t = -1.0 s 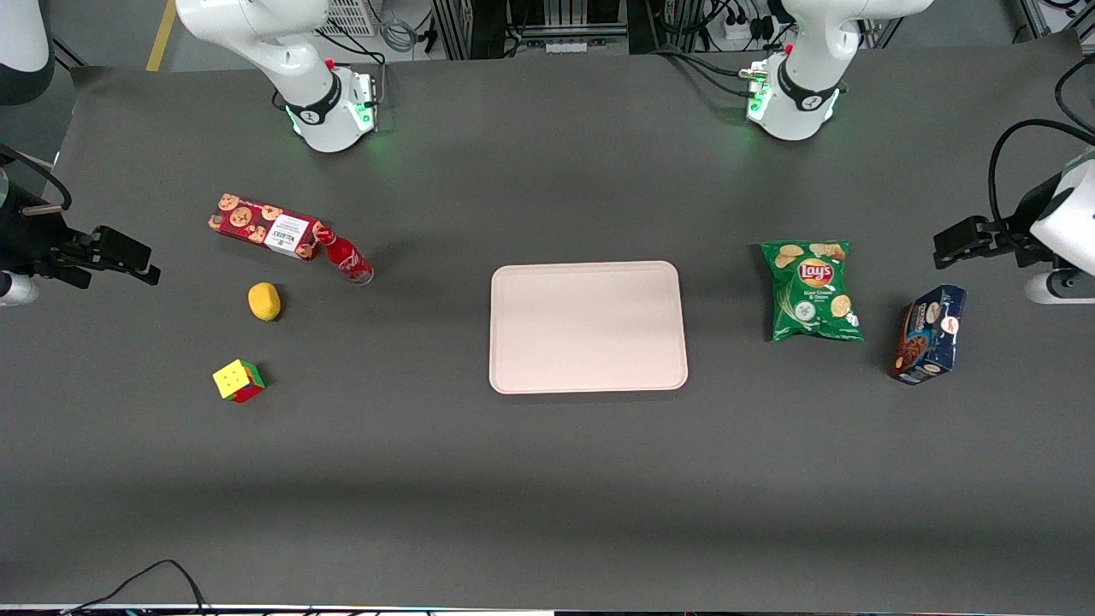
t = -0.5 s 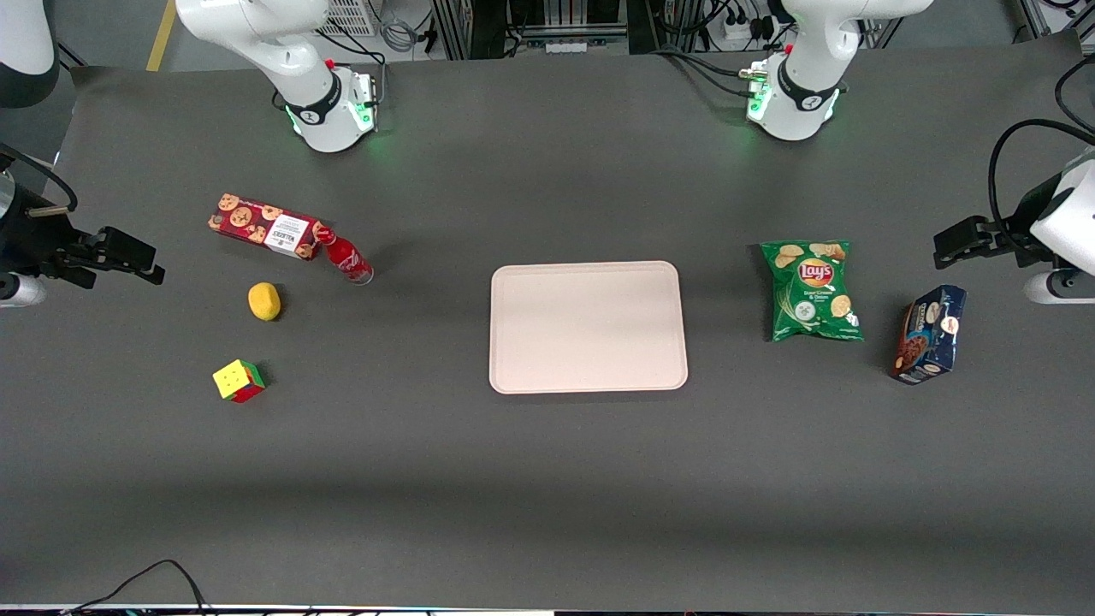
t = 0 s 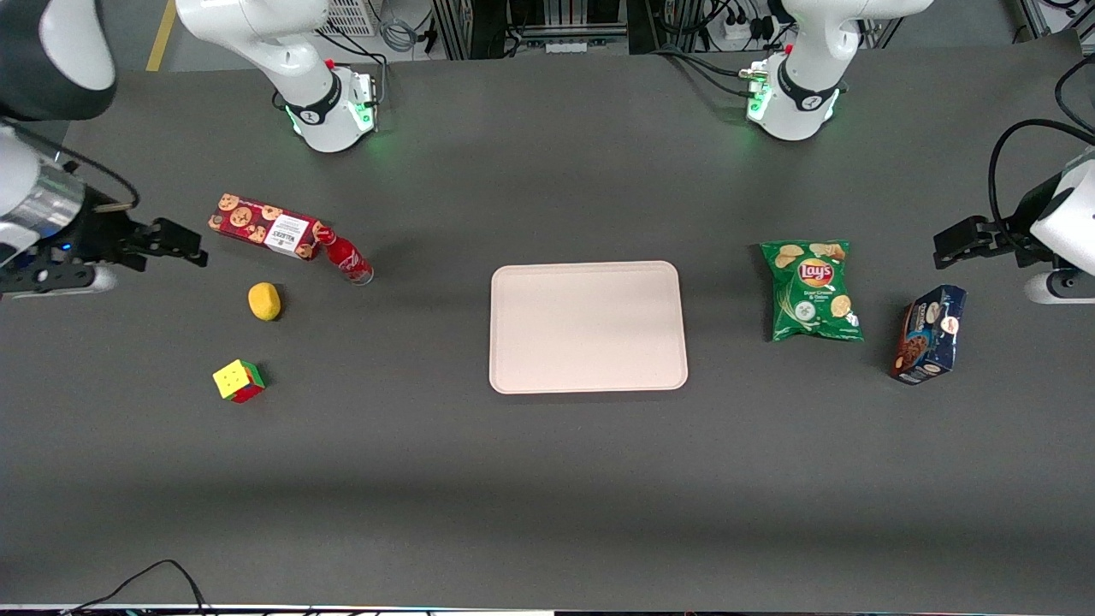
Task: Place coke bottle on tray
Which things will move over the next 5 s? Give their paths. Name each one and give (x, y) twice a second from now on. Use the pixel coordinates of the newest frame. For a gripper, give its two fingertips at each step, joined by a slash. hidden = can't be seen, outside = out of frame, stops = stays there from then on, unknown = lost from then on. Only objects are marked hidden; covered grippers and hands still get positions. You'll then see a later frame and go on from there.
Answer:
red coke bottle: (346, 255) (346, 255) (346, 255) (346, 255) (346, 255) (346, 255) (346, 255) (346, 256) (347, 257) (331, 251) (314, 246)
gripper: (145, 267)/(202, 263) (235, 235)/(288, 228) (278, 235)/(327, 229) (292, 237)/(339, 230) (304, 244)/(349, 237) (312, 244)/(354, 237) (314, 242)/(354, 236) (322, 243)/(348, 239) (328, 243)/(343, 240) (320, 236)/(336, 233) (287, 220)/(305, 217)

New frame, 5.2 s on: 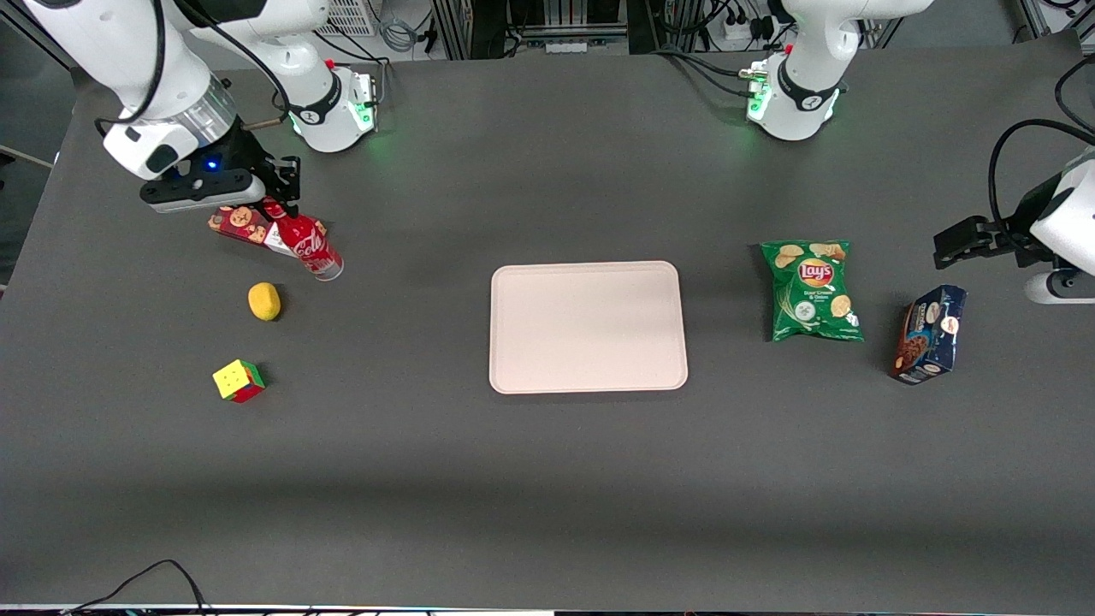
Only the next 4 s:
red coke bottle: (306, 243) (382, 257) (477, 282) (508, 322) stops
gripper: (275, 217)/(295, 214) (360, 232)/(380, 230) (459, 260)/(479, 260) (494, 307)/(511, 309) (502, 320)/(519, 323) (492, 312)/(541, 321) (416, 311)/(473, 319) (288, 312)/(348, 313) (164, 270)/(222, 269)

